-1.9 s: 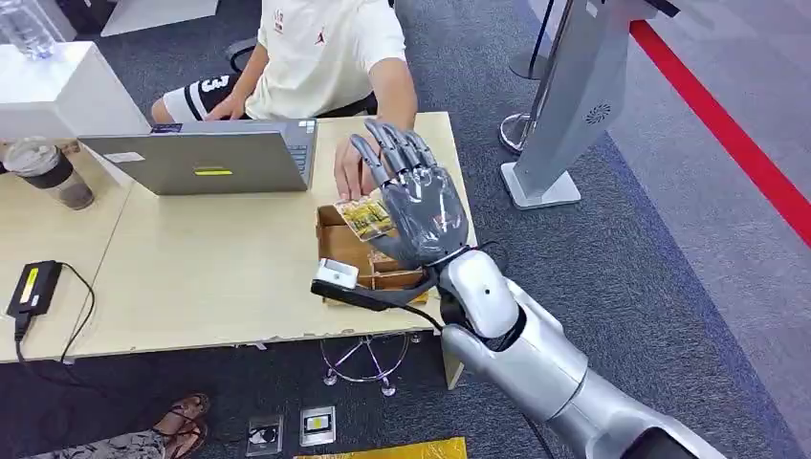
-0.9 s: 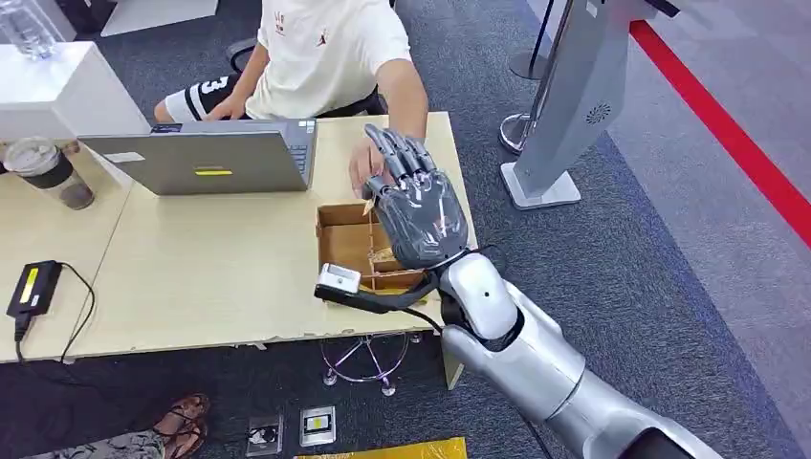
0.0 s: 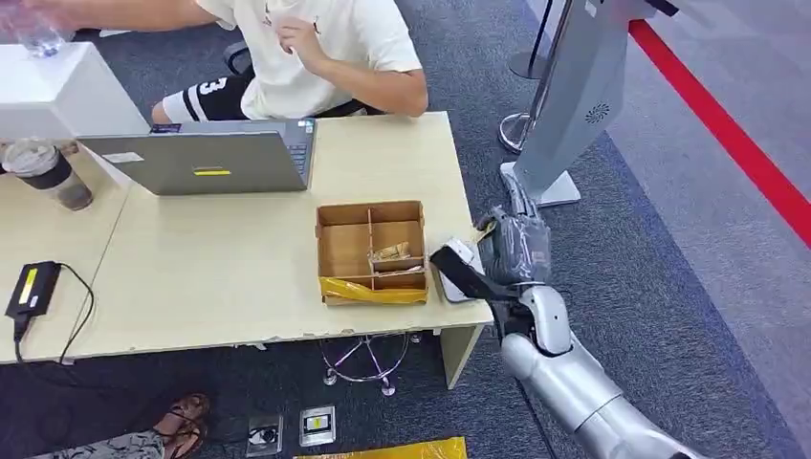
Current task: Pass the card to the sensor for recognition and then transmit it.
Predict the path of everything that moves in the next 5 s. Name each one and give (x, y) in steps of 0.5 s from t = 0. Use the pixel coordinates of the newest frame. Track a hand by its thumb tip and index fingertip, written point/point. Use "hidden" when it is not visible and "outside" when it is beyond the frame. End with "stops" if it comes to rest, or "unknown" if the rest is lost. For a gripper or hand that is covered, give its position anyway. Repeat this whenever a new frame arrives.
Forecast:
yellow printed card: (488, 232) (493, 266) (493, 279) (499, 268) (507, 250) (496, 249) (475, 266) (459, 279) (455, 269) (480, 214) (453, 128)
clear plastic water bottle: (30, 22) (202, 24) (265, 33) (259, 43) (259, 44) (259, 27) (250, 15) (233, 7) hidden hidden hidden
grey robot hand: (487, 235)/(480, 226) (493, 270)/(490, 259) (493, 283)/(491, 273) (498, 271)/(497, 261) (507, 255)/(505, 244) (497, 254)/(492, 244) (477, 271)/(471, 261) (461, 284)/(455, 275) (458, 273)/(452, 264) (490, 225)/(476, 214) (471, 139)/(450, 131)
human hand on the left: (28, 28)/(6, 15) (203, 40)/(193, 31) (270, 40)/(268, 42) (264, 40)/(266, 49) (251, 32)/(267, 47) (256, 12)/(268, 26) (260, 2)/(259, 10) (246, 1)/(238, 3) outside outside outside
human hand on the right: (281, 24)/(276, 35) (273, 14)/(263, 13) (252, 17)/(240, 10) (239, 25)/(225, 16) (246, 22)/(231, 12) (301, 64)/(292, 66) (362, 126)/(357, 135) (388, 159)/(383, 167) (384, 159)/(379, 167) (381, 143)/(373, 152) (377, 117)/(377, 143)

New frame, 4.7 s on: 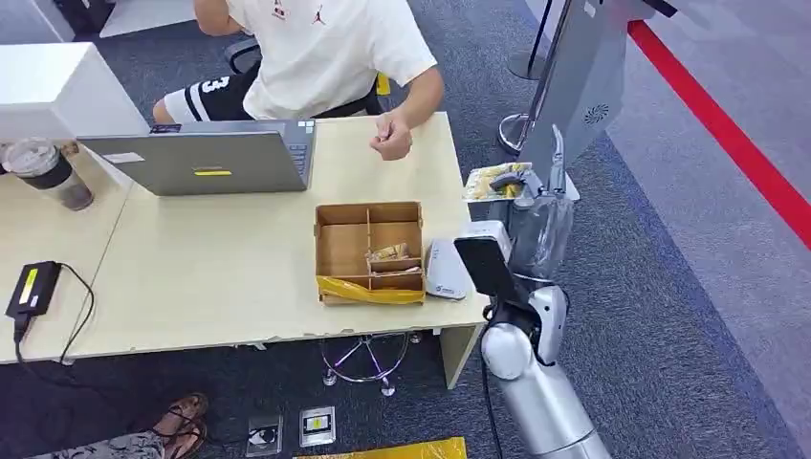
yellow printed card: (497, 181) (428, 118) (384, 150) (374, 147) (363, 144) (365, 151) (354, 141) stops
grey robot hand: (511, 198)/(492, 185) (442, 127)/(424, 119) (379, 159)/(375, 139) (369, 172)/(372, 125) (359, 186)/(370, 110) (355, 175)/(372, 102) (363, 158)/(368, 139) (351, 167)/(354, 144) (353, 190)/(390, 103) (431, 217)/(478, 154) (513, 291)/(544, 274)
human hand on the right: (381, 132)/(371, 143) (371, 115)/(377, 146) (354, 129)/(370, 155) (358, 135)/(371, 154) (361, 140)/(371, 154) (361, 148)/(363, 156) (356, 139)/(346, 147) (330, 84)/(319, 84) (315, 62)/(302, 58) (304, 56)/(292, 47) (315, 82)/(305, 77)

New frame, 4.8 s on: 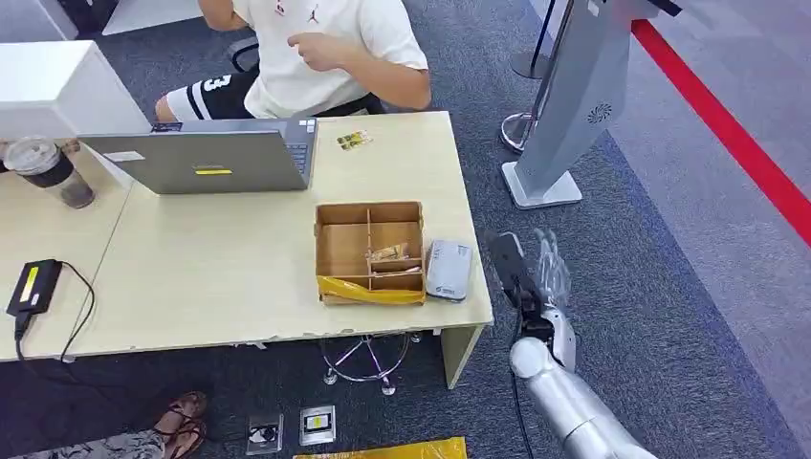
clear plastic water bottle: hidden hidden (238, 8) (241, 9) (246, 12) (259, 33) (266, 51) stops
grey robot hand: (504, 247)/(536, 232) (527, 356)/(556, 338) (547, 450)/(575, 429) (560, 457)/(589, 446) (579, 357)/(623, 322) (577, 267)/(667, 225) (541, 215)/(672, 156) (480, 220)/(579, 145) (410, 249)/(439, 167) (356, 274)/(329, 187) (366, 283)/(340, 202)
human hand on the left: outside outside (253, 1)/(243, 1) (256, 1)/(247, 3) (259, 1)/(255, 5) (256, 25)/(268, 38) (255, 43)/(275, 60) (255, 46)/(273, 62) stops
human hand on the right: (303, 53)/(288, 42) (332, 125)/(331, 130) (356, 186)/(369, 200) (354, 193)/(376, 207) (316, 128)/(312, 134) (277, 50)/(266, 44) (258, 24)/(248, 11) (255, 33)/(245, 21) (256, 38)/(246, 29) stops

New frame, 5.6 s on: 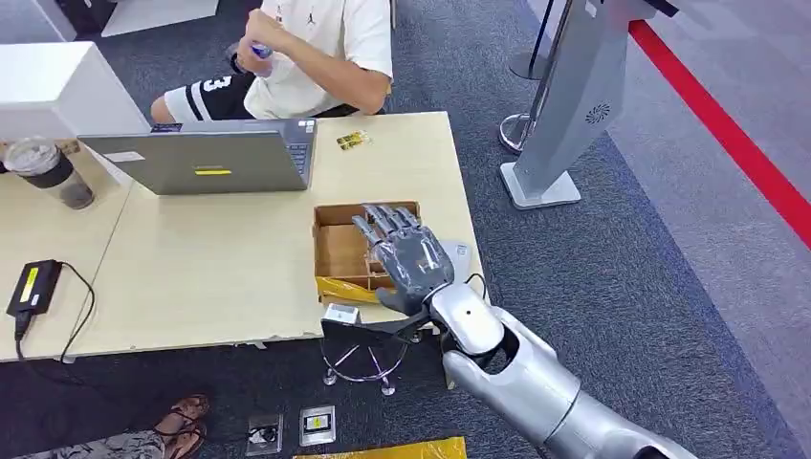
clear plastic water bottle: (260, 49) (169, 41) (78, 32) (4, 25) stops
grey robot hand: (378, 293)/(354, 219) (380, 299)/(358, 227) (382, 305)/(363, 235) (385, 309)/(368, 240) (395, 300)/(383, 236) (404, 291)/(395, 240) (404, 288)/(395, 241) (398, 287)/(389, 241) (391, 282)/(385, 248) (387, 280)/(383, 254) (388, 284)/(383, 258)
human hand on the left: (247, 43)/(267, 60) (164, 35)/(172, 41) (81, 27)/(77, 23) (61, 32)/(46, 18) (201, 103)/(178, 104) (224, 118)/(200, 123) stops
human hand on the right: (255, 33)/(246, 25) (284, 66)/(279, 67) (314, 100)/(313, 108) (338, 126)/(339, 141) (338, 122)/(338, 140) (337, 128)/(338, 142) (337, 132)/(338, 142) stops

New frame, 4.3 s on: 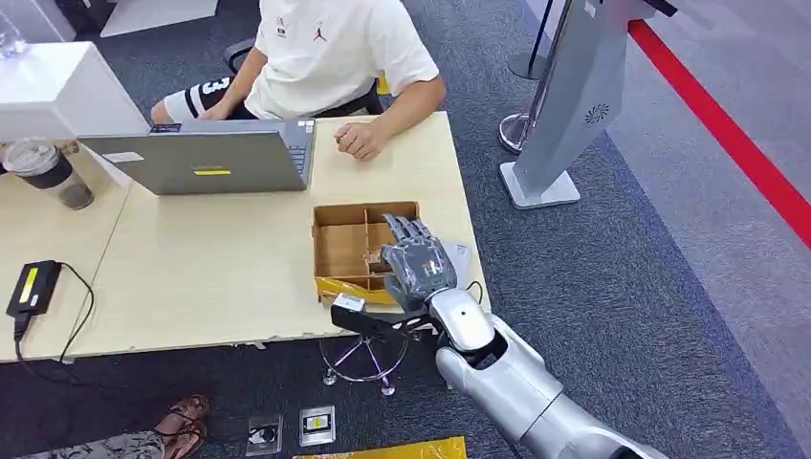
yellow printed card: (385, 254) (385, 254) (385, 254) (385, 254) (387, 257) (388, 260) (382, 225) (356, 193) (325, 163) (318, 171) (317, 189)
grey robot hand: (387, 279)/(383, 252) (388, 283)/(383, 256) (389, 286)/(384, 260) (391, 289)/(387, 263) (394, 282)/(390, 263) (391, 275)/(387, 262) (389, 231)/(385, 220) (364, 199)/(360, 186) (332, 172)/(328, 158) (337, 173)/(328, 140) (351, 181)/(335, 126)
human hand on the right: (335, 136)/(338, 145) (335, 136)/(338, 145) (335, 137)/(338, 146) (335, 137)/(338, 146) (335, 137)/(338, 146) (336, 137)/(338, 146) (351, 124)/(341, 142) (331, 125)/(321, 142) (302, 131)/(295, 143) (311, 154)/(304, 168) (328, 181)/(322, 199)

